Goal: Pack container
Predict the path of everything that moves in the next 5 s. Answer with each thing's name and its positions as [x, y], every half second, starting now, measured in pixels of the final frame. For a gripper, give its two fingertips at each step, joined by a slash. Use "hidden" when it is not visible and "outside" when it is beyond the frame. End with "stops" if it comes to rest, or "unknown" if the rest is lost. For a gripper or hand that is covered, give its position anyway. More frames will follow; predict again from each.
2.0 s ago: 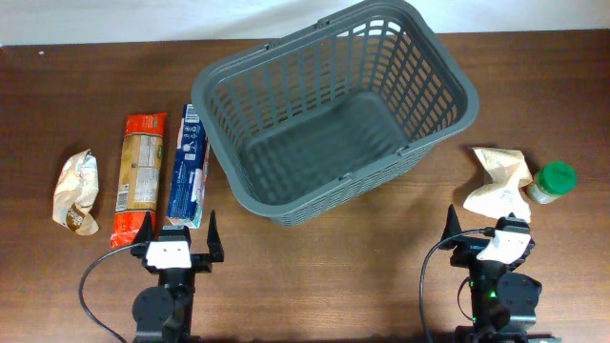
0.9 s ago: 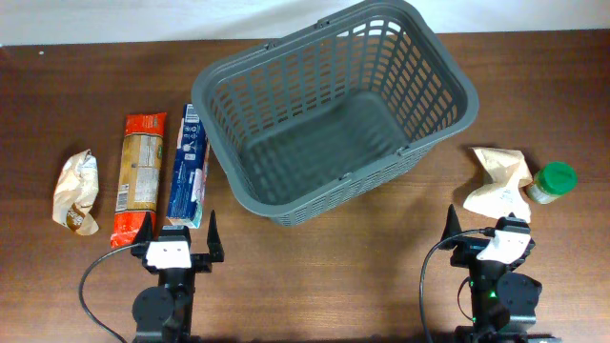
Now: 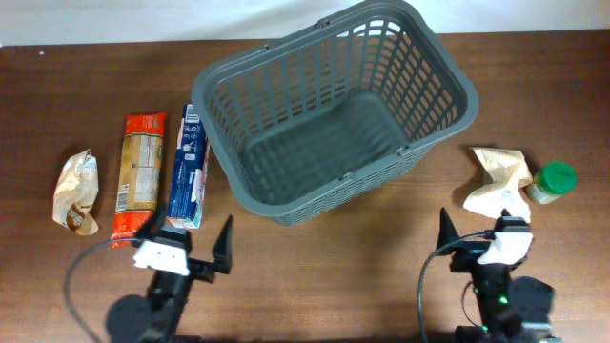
grey plastic basket: [335, 112] [335, 112] [335, 112] [335, 112] [329, 105] [324, 95] [340, 92] stops
blue tissue pack: [189, 166] [189, 166] [189, 166] [189, 166] [189, 166] [189, 166] [189, 166] [189, 166] [189, 166] [175, 125] [161, 85]
robot's left gripper: [169, 206]/[224, 216] [132, 122]/[201, 133] [193, 98]/[215, 102] [310, 208]/[310, 208] [315, 221]/[315, 221] [295, 188]/[295, 188] [283, 176]/[283, 176] [189, 106]/[254, 139] [132, 102]/[187, 108] [180, 157]/[220, 159] [177, 100]/[181, 100]
robot's right gripper: [448, 211]/[498, 212] [498, 161]/[566, 159] [538, 71]/[572, 70] [450, 63]/[450, 63] [439, 93]/[439, 93] [438, 112]/[438, 112] [447, 122]/[448, 122] [550, 56]/[550, 56] outside stops

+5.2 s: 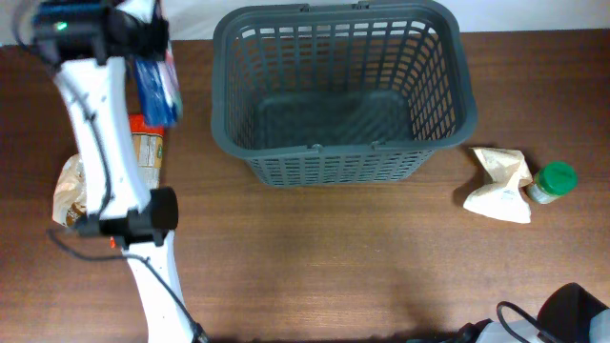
blue tissue pack: [155, 69] hidden [337, 107] [337, 107] [337, 107] [337, 107] [337, 107] [337, 107] [335, 107] stops
orange spaghetti packet: [139, 179] [139, 179] [139, 179] [139, 179] [139, 179] [139, 178] [133, 140] [117, 50] [199, 85] [281, 121] [331, 143]
robot's left gripper: [150, 34]/[155, 35] [324, 5]/[325, 11] [337, 71]/[339, 116] [77, 32]/[151, 51] [110, 164]/[153, 161] [123, 172]/[155, 170] [137, 175]/[138, 175] [117, 28]/[117, 28] [343, 62]/[343, 62] [323, 80]/[332, 128] [22, 72]/[93, 81]

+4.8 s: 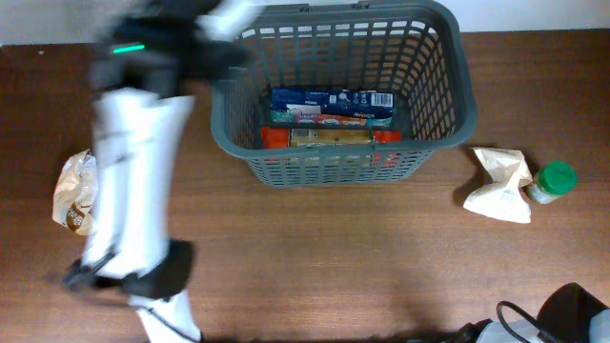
beige bag with brown label: [76, 192] [76, 192] [76, 192] [77, 194] [61, 90] [364, 15] hidden [351, 134] stops
robot's left gripper: [191, 18]/[241, 58] [37, 159]/[79, 151] [59, 184]/[96, 176] [80, 192]/[81, 192] [56, 58]/[58, 58] [325, 32]/[325, 32] [362, 116]/[361, 137] outside/[259, 13] [84, 101]/[135, 87] [92, 113]/[142, 99] [92, 113]/[142, 99]
robot's right gripper: outside outside outside outside outside outside outside outside outside [597, 121]/outside [552, 138]/[588, 168]

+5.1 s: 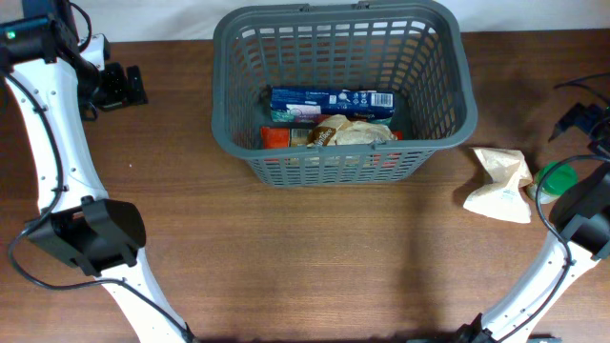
jar with green lid: [551, 182] [551, 182] [551, 182] [551, 182] [551, 183] [549, 195] [599, 118] hidden hidden hidden hidden
robot's right gripper: [551, 140]/[587, 170] [580, 119]/outside [550, 153]/[582, 189] [552, 154]/[583, 190] [535, 169]/[564, 203] [535, 187]/[552, 208] [570, 48]/[602, 67] [318, 115]/[344, 106] [368, 69]/[421, 59] [603, 64]/outside [480, 161]/[516, 183]

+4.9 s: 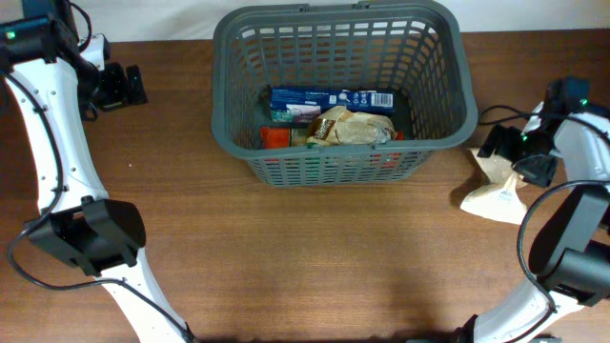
plain cream pouch: [497, 187] [504, 160] [499, 89] [381, 98] [381, 95] stops
robot's right gripper: [483, 156]/[520, 178] [490, 185]/[490, 185] [534, 6]/[534, 6] [379, 93]/[380, 93] [396, 29]/[450, 27] [587, 40]/outside [548, 237]/outside [564, 222]/outside [519, 178]/[552, 205] [465, 192]/[518, 199] [454, 198]/[507, 201]

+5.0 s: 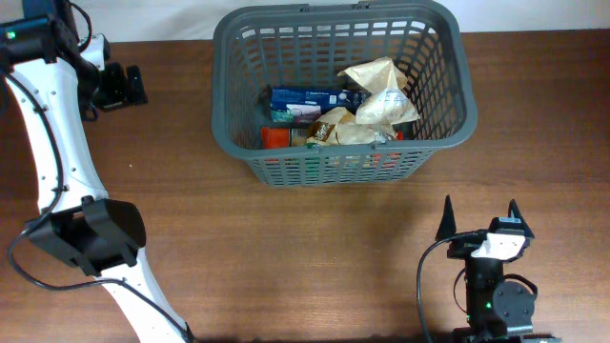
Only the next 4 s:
robot's left gripper: [93, 113]/[142, 99] [92, 113]/[142, 99] [107, 104]/[163, 95] [64, 159]/[143, 151] [124, 215]/[182, 206] [148, 219]/[200, 212] [157, 216]/[209, 213] stops

